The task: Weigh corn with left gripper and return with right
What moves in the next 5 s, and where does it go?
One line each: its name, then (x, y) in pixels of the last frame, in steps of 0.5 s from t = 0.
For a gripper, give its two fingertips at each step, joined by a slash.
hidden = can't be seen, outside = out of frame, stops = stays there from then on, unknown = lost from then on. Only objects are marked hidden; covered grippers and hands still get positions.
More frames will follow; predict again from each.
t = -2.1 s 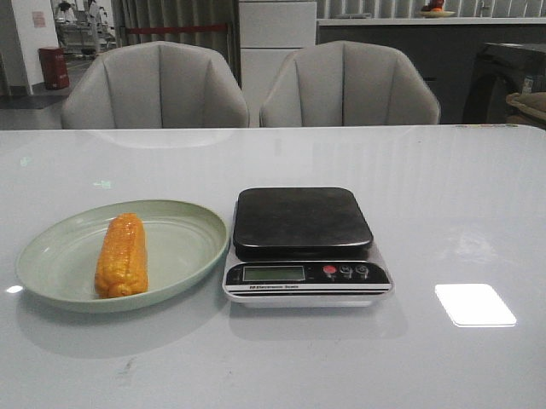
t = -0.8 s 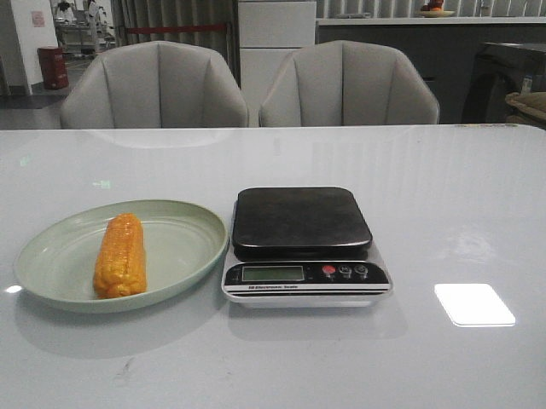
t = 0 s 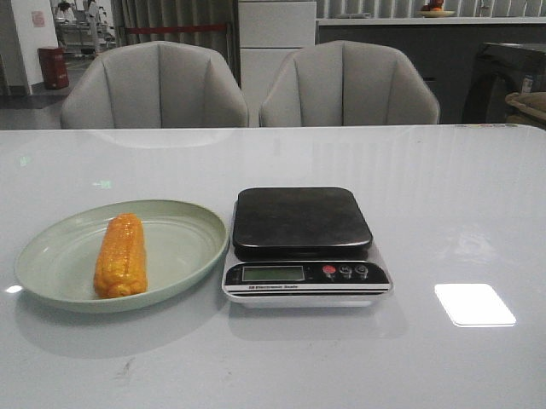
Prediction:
orange corn cob: (122, 255) (122, 255) (122, 255) (122, 255) (130, 245) (174, 194) (253, 182) (298, 213) stops
left gripper: outside outside outside (15, 189)/(102, 188) (81, 260)/(159, 259) (145, 222)/(199, 219) (226, 207)/(281, 205) (266, 229)/(332, 229) outside outside outside

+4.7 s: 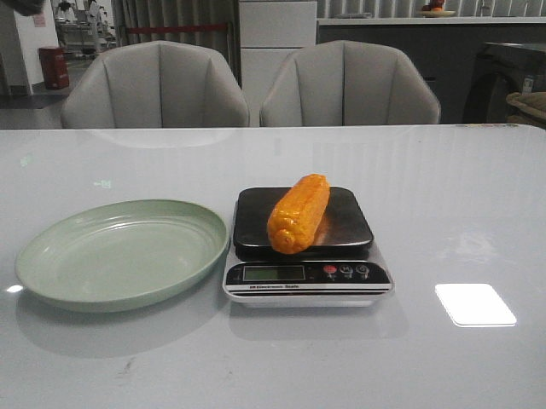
orange corn cob: (299, 214) (299, 214) (299, 214) (299, 214) (299, 214) (299, 214) (299, 214) (292, 211) (259, 196) (226, 181) (183, 210)
right gripper: outside outside outside outside outside outside outside (266, 119)/(351, 122) (228, 150)/(302, 157) (191, 181)/(253, 192) (138, 211)/(209, 225)

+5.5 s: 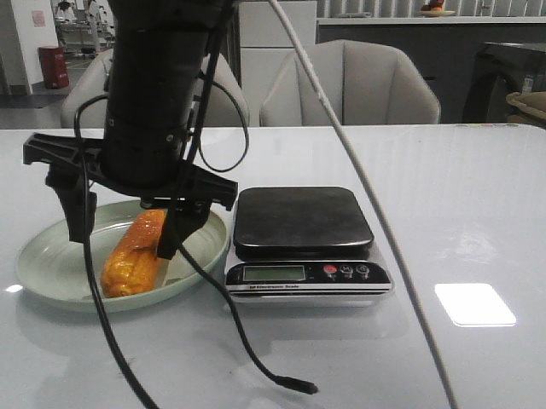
right gripper: (79, 241)/(165, 257) (166, 136)/(252, 135) (328, 5)/(410, 15) outside outside outside outside outside outside outside outside

